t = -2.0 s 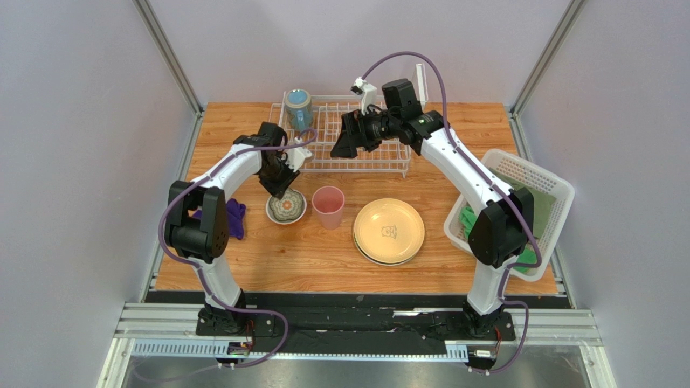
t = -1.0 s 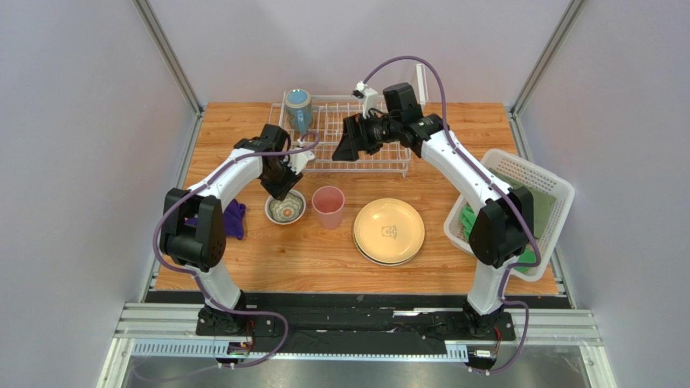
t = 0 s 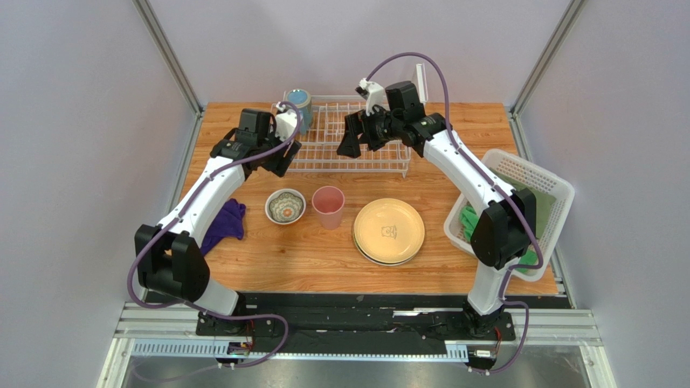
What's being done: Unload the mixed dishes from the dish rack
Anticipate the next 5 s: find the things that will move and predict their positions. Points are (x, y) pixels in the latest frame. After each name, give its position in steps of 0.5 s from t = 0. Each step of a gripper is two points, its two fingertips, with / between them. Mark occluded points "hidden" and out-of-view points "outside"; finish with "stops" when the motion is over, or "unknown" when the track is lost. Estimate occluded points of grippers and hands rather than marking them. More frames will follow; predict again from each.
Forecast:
blue patterned mug: (299, 110) (299, 110) hidden hidden hidden hidden (303, 115) (303, 115) (302, 113) (306, 102) (309, 97)
robot's left gripper: (270, 154)/(289, 166) (281, 129)/(301, 138) (291, 122)/(312, 127) (292, 121)/(310, 123) (295, 126)/(309, 127) (297, 126)/(305, 126) (299, 125)/(304, 126) (297, 128)/(303, 128) (297, 128)/(302, 129) (298, 116)/(303, 117) (301, 116)/(307, 116)
robot's right gripper: (339, 151)/(359, 141) (353, 152)/(377, 139) (368, 154)/(395, 142) (370, 153)/(397, 141) (372, 152)/(399, 141) (372, 155)/(399, 144) (372, 157)/(399, 146) (373, 160)/(399, 149) (372, 160)/(398, 149) (373, 160)/(398, 149) (376, 149)/(402, 139)

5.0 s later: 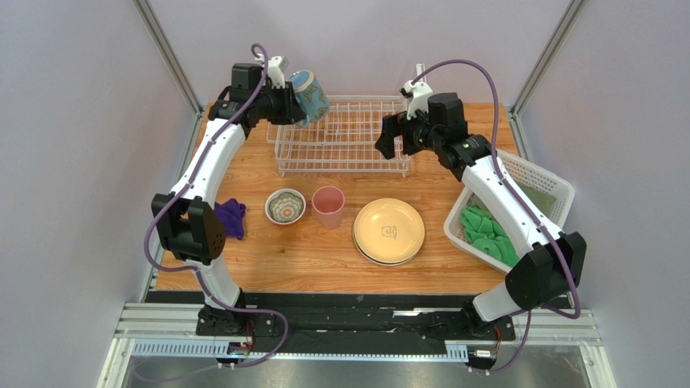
blue patterned mug: (309, 97) (306, 113) (314, 108) (318, 102) (332, 106) (337, 109) (341, 109) (341, 113) (339, 113) (339, 121) (338, 125)
robot's left gripper: (300, 115)/(306, 115) (303, 131)/(305, 129) (311, 126)/(312, 123) (313, 121)/(313, 117) (326, 126)/(326, 123) (333, 131)/(333, 128) (337, 131)/(336, 129) (335, 135)/(335, 134) (335, 135)/(334, 134) (337, 141)/(337, 137) (329, 143)/(332, 140)
robot's right gripper: (376, 146)/(403, 135) (378, 127)/(408, 118) (378, 124)/(402, 120) (372, 122)/(392, 119) (360, 121)/(377, 117) (348, 127)/(362, 121) (343, 128)/(352, 120) (342, 122)/(343, 120) stops

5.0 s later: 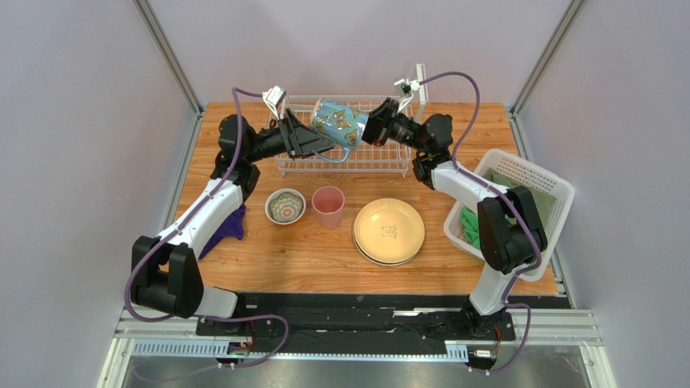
blue patterned mug: (339, 125) (338, 134) (344, 145) (348, 172) (343, 209) (330, 235) (318, 237) stops
robot's left gripper: (332, 144)/(334, 140) (313, 144)/(322, 143) (283, 136)/(299, 134) (273, 128)/(292, 129) (264, 131)/(286, 134) (259, 138)/(282, 143) (256, 141)/(279, 146) stops
robot's right gripper: (343, 124)/(344, 122) (345, 126)/(345, 125) (350, 131)/(351, 130) (355, 149)/(356, 147) (343, 195)/(344, 192) (328, 222)/(328, 219) (315, 223)/(315, 220) (312, 224)/(311, 221) stops

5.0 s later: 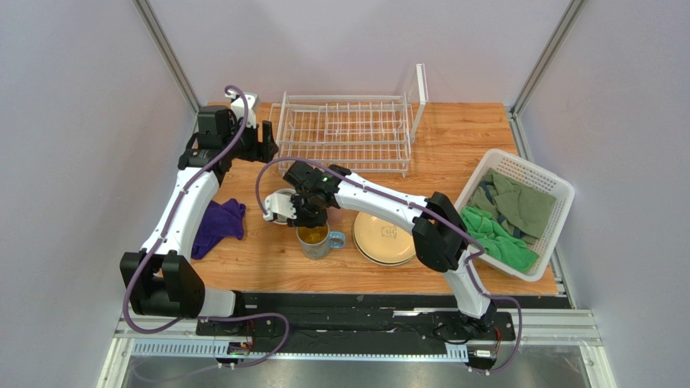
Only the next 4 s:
robot's left gripper: (255, 144)/(277, 148) (255, 143)/(277, 148) (255, 144)/(277, 149) (248, 139)/(273, 144) (236, 138)/(265, 144) (225, 127)/(256, 133) (229, 117)/(260, 124) stops
robot's right gripper: (311, 227)/(310, 221) (311, 227)/(310, 218) (305, 226)/(303, 217) (307, 202)/(305, 188) (357, 130)/(378, 103) (441, 99)/(480, 93) (451, 110)/(490, 111) stops

